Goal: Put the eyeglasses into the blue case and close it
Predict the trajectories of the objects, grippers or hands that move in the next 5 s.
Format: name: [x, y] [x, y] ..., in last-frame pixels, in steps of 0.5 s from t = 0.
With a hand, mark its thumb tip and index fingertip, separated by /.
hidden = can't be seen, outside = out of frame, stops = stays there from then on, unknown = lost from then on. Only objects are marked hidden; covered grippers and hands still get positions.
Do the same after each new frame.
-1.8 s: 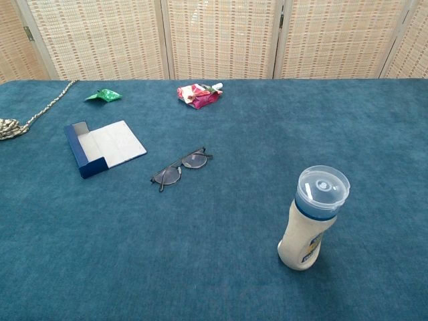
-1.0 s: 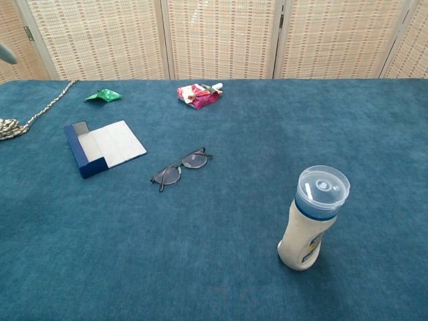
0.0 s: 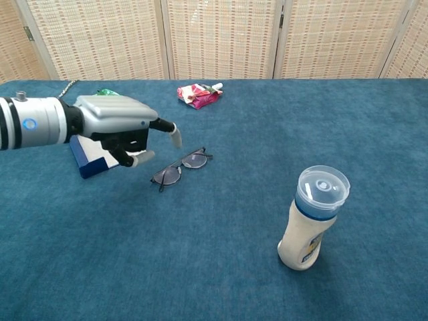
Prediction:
blue eyeglass case: [104, 148] [104, 148] [104, 149] [95, 158] [73, 166] [65, 161] [65, 162] [67, 165] [69, 169] [70, 169] [90, 162]
silver robot hand: [153, 154]/[179, 146] [125, 158]/[151, 148] [95, 166]/[118, 155] [58, 177]/[79, 165] [23, 171]/[41, 163] [26, 141]/[48, 127] [53, 136]/[72, 121] [59, 147]/[78, 136] [48, 159]/[75, 146] [40, 178]/[69, 160] [73, 162]/[92, 149]

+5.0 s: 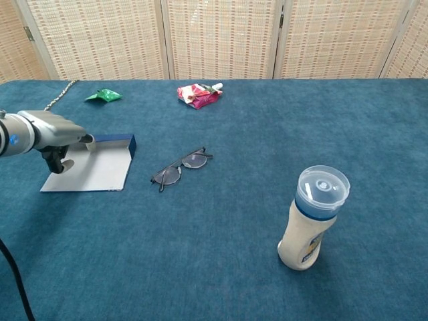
dark-framed eyeglasses: [181, 168] [181, 168] [181, 168] [181, 168] [180, 167] [160, 169] [147, 170] [144, 169] [146, 169] [149, 170] [155, 171]
silver robot hand: [73, 162]/[92, 149] [87, 148]/[115, 127] [132, 150]/[161, 134] [158, 157]/[186, 143] [164, 166]/[190, 152] [143, 170]/[165, 158] [137, 168]/[156, 156] [131, 169]/[148, 157] [124, 170]/[141, 161] [130, 171]/[144, 163] [140, 168]/[154, 158]

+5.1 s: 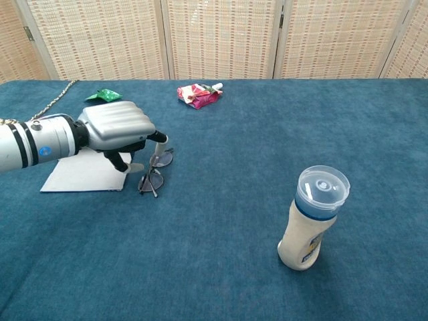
dark-framed eyeglasses: [156, 171] [160, 169] [156, 167] [151, 171] [144, 166] [105, 161] [84, 157] [81, 163] stops
silver robot hand: [142, 167]/[156, 157] [153, 171]/[163, 162] [142, 173]/[154, 162] [144, 177]/[148, 168] [145, 171]/[138, 163] [109, 165]/[104, 156] [90, 158]/[102, 144] [77, 161]/[106, 119] [72, 160]/[102, 105] [53, 191]/[91, 132] [46, 211]/[89, 152]

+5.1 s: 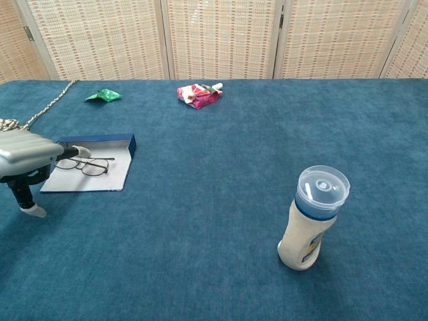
dark-framed eyeglasses: [82, 164] [83, 164] [84, 164] [87, 161] [90, 155] [91, 152] stops
silver robot hand: [45, 215]/[90, 156] [47, 207]/[90, 146] [46, 216]/[88, 163] [50, 217]/[90, 168] [52, 202]/[89, 155] [54, 191]/[91, 143] [64, 180]/[90, 138] [58, 191]/[81, 152] [54, 191]/[74, 154] [55, 192]/[77, 156] [56, 192]/[78, 158]

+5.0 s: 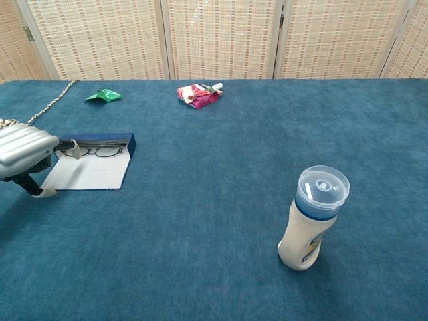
blue eyeglass case: [90, 161] [91, 160] [97, 153] [107, 142] [108, 140] [108, 140] [106, 141] [99, 144] [65, 160] [69, 154] [73, 151]
dark-framed eyeglasses: [91, 150] [93, 149] [99, 145] [107, 140] [109, 138] [109, 138] [106, 140] [100, 144] [65, 162] hidden hidden
silver robot hand: [56, 192]/[78, 158] [59, 190]/[81, 156] [65, 177]/[83, 142] [75, 155]/[89, 122] [88, 155]/[99, 126] [103, 152]/[103, 138] [98, 152]/[94, 146] [82, 158]/[76, 152] [37, 165]/[31, 159] [60, 148]/[54, 141] [68, 140]/[79, 126]

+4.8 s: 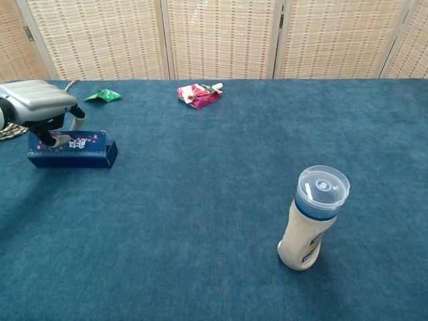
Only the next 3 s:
silver robot hand: [70, 138]/[73, 131] [65, 144]/[88, 119] [60, 147]/[89, 118] [67, 163]/[87, 137] [70, 166]/[93, 139] [62, 147]/[79, 105] outside

